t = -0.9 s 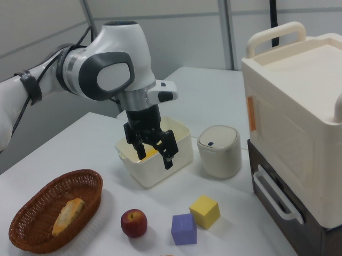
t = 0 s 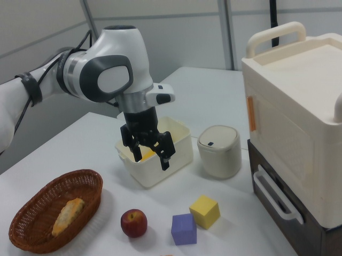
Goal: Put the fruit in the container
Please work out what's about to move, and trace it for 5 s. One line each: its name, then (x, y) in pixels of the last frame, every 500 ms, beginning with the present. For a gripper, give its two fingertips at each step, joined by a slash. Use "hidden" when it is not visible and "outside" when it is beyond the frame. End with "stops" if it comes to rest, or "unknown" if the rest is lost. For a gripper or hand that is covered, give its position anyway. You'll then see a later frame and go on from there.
red apple: (134, 223) (134, 223) (134, 223) (134, 223) (134, 223) (134, 223) (133, 224) (132, 225) (131, 225) (132, 224) (134, 211)
gripper: (165, 169)/(140, 161) (153, 182)/(128, 175) (145, 199)/(121, 191) (142, 213)/(118, 206) (141, 221)/(117, 215) (144, 218)/(122, 212) (140, 214)/(128, 211) (141, 217)/(126, 214) (143, 221)/(121, 215) (141, 230)/(121, 225) (143, 218)/(124, 214)

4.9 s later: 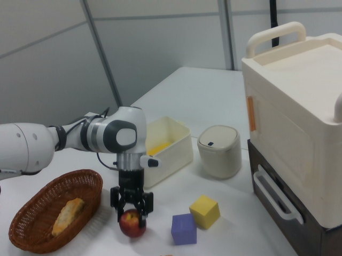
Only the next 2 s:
red apple: (133, 223) (136, 179) hidden hidden hidden
gripper: (142, 226)/(122, 222) (145, 185)/(127, 181) (146, 141)/(134, 131) (143, 137)/(131, 124) (155, 152)/(135, 143)

